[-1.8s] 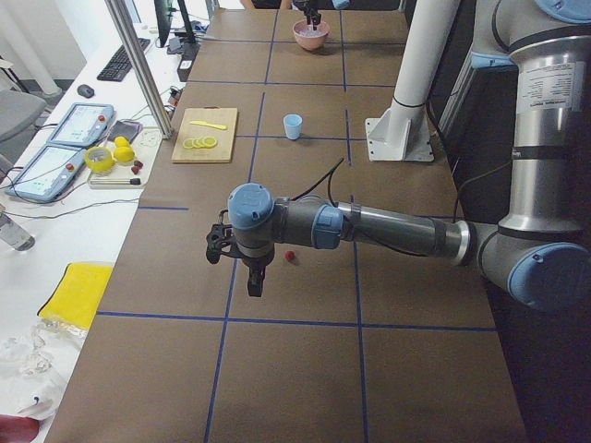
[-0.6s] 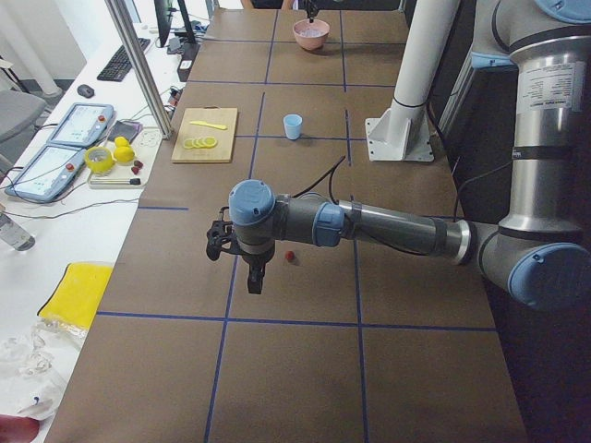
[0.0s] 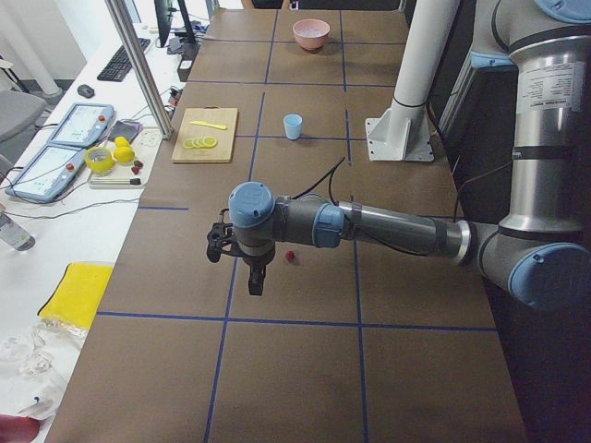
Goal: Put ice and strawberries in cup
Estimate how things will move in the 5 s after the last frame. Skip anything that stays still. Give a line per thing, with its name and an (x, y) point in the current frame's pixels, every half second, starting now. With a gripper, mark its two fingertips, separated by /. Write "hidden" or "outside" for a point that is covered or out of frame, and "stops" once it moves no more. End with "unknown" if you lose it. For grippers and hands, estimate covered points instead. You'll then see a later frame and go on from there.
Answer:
robot's left gripper: (259, 289)/(264, 257) (259, 291)/(263, 258) (259, 292)/(264, 260) (259, 293)/(264, 261) (259, 293)/(264, 260) (259, 293)/(264, 261) (259, 294)/(264, 261) (259, 289)/(264, 258) (261, 279)/(266, 250) (274, 268)/(275, 242) (282, 262)/(282, 238)
robot's right gripper: (294, 8)/(292, 6) (281, 25)/(280, 23) (288, 64)/(288, 62) (293, 102)/(292, 99) (294, 113)/(293, 109) (295, 117)/(294, 113) (296, 119)/(293, 108) (284, 104)/(283, 92) (275, 76)/(274, 65) (272, 53)/(270, 44) (273, 33)/(268, 23)

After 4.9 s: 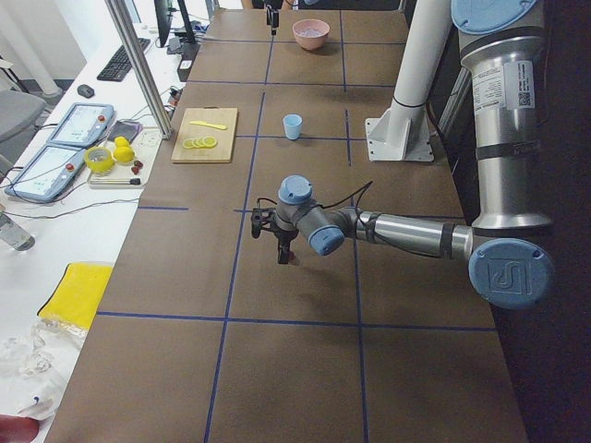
robot's left gripper: (281, 262)/(281, 238) (285, 266)/(285, 243) (288, 265)/(289, 242) (288, 262)/(288, 244) (289, 263)/(289, 248) (289, 260)/(289, 251) (288, 245)/(288, 238) (275, 194)/(274, 188) (273, 151)/(272, 145) (277, 135)/(276, 129) (287, 124)/(286, 118)
robot's right gripper: (273, 35)/(268, 25) (275, 19)/(270, 10) (275, 12)/(271, 3) (275, 11)/(271, 2) (275, 11)/(271, 2) (276, 11)/(271, 2) (277, 9)/(274, 1) (275, 9)/(272, 2) (281, 4)/outside (287, 2)/outside (289, 1)/outside

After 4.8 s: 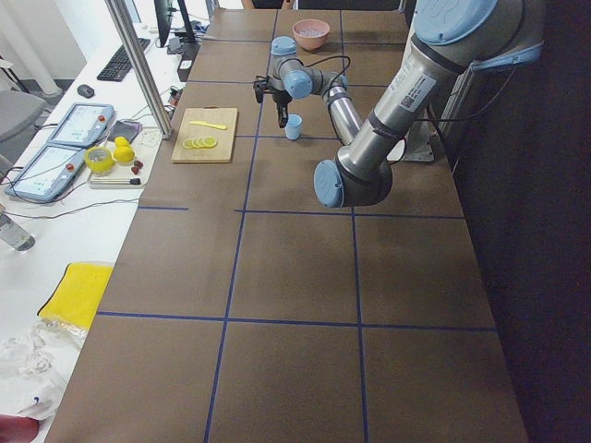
robot's left gripper: (283, 128)/(281, 123) (292, 117)/(291, 112) (293, 116)/(292, 111) (294, 119)/(291, 106) (285, 125)/(282, 110) (261, 146)/(262, 131) (239, 178)/(245, 160) (226, 222)/(237, 200) (239, 282)/(249, 253) (253, 314)/(261, 281) (257, 321)/(263, 287)

